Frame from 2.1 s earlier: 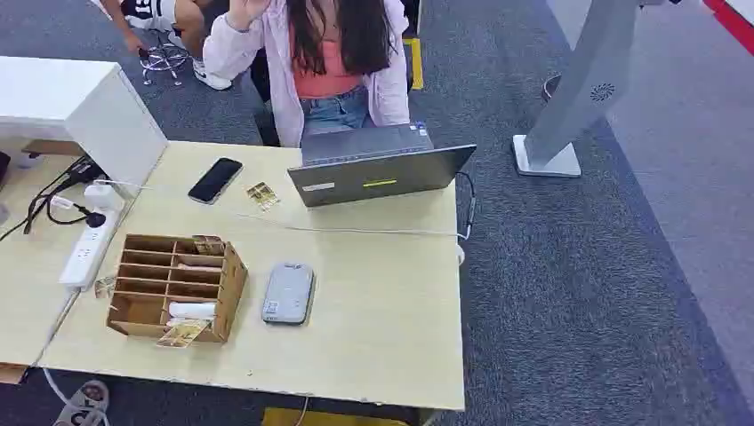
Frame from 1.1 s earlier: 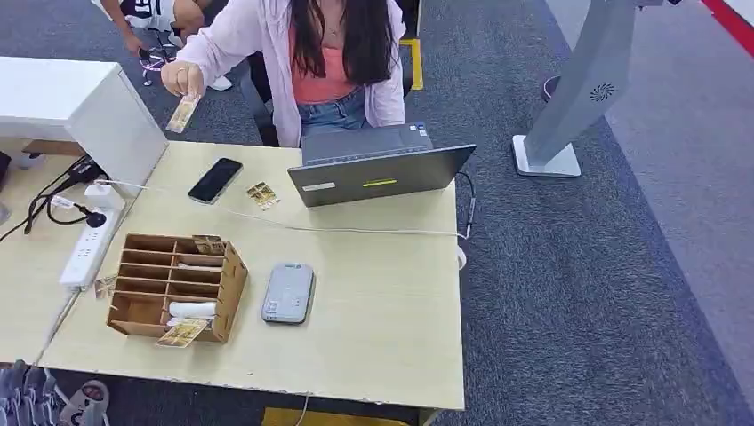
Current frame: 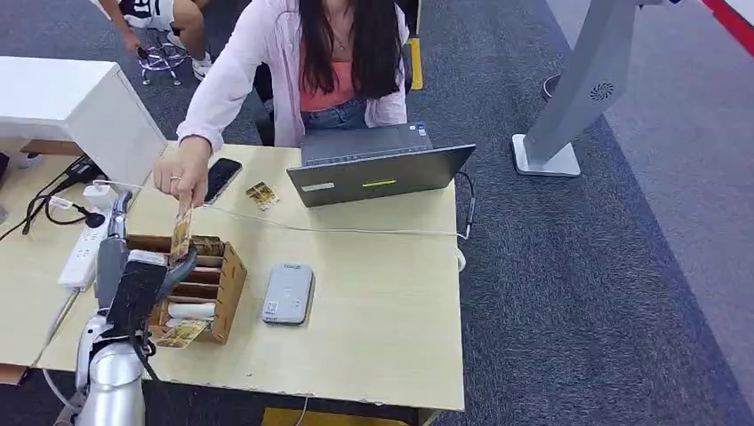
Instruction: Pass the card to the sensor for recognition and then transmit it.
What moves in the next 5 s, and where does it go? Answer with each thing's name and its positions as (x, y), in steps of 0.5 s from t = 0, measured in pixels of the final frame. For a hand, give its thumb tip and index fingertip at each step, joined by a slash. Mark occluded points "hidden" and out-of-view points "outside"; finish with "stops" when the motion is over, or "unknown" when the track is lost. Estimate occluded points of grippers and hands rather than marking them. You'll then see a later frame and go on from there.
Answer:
yellow printed card: (181, 231) (209, 192) (176, 151) (165, 130) (175, 133) (198, 151) (261, 196) (287, 236) (286, 267) (283, 261) (276, 241)
grey robot hand: (193, 249)/(127, 194) (186, 206)/(151, 133) (172, 146)/(145, 73) (163, 132)/(152, 96) (172, 137)/(170, 118) (194, 153)/(194, 140) (258, 199)/(262, 185) (284, 239)/(291, 224) (286, 270)/(293, 256) (281, 266)/(289, 251) (268, 241)/(274, 215)
woman's hand: (198, 202)/(185, 209) (224, 177)/(213, 188) (199, 139)/(187, 142) (186, 122)/(174, 126) (210, 138)/(197, 144) (259, 175)/(244, 185) (268, 181)/(253, 191) stops

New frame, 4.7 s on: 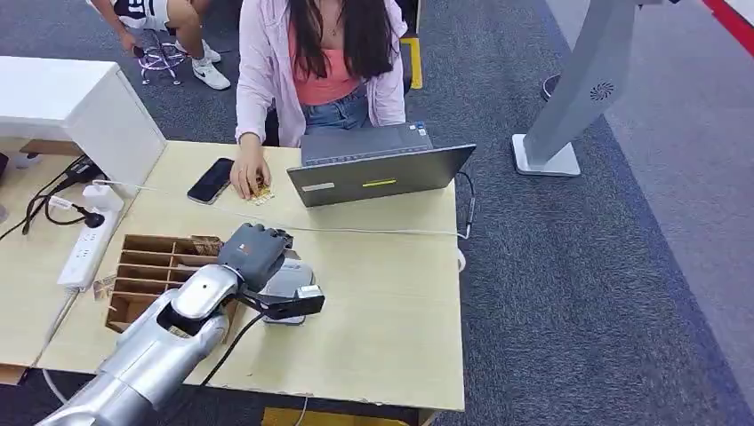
yellow printed card: (284, 251) (271, 235) (257, 218) (244, 202) stops
yellow printed card: hidden hidden hidden (181, 333) (181, 333) hidden hidden hidden (183, 331) (168, 300) (149, 261)
grey robot hand: (280, 255)/(289, 240) (260, 231)/(265, 198) (240, 207)/(241, 156) (220, 182)/(217, 114) (240, 270)/(248, 204) (242, 342)/(248, 280) (224, 361)/(220, 305) (206, 353)/(203, 312) (187, 344)/(187, 319) (169, 309)/(167, 290) (151, 267)/(146, 253)
woman's hand: (267, 184)/(256, 194) (262, 182)/(250, 195) (256, 180)/(244, 195) (250, 178)/(238, 195) (345, 126)/(345, 141) (361, 128)/(367, 141) stops

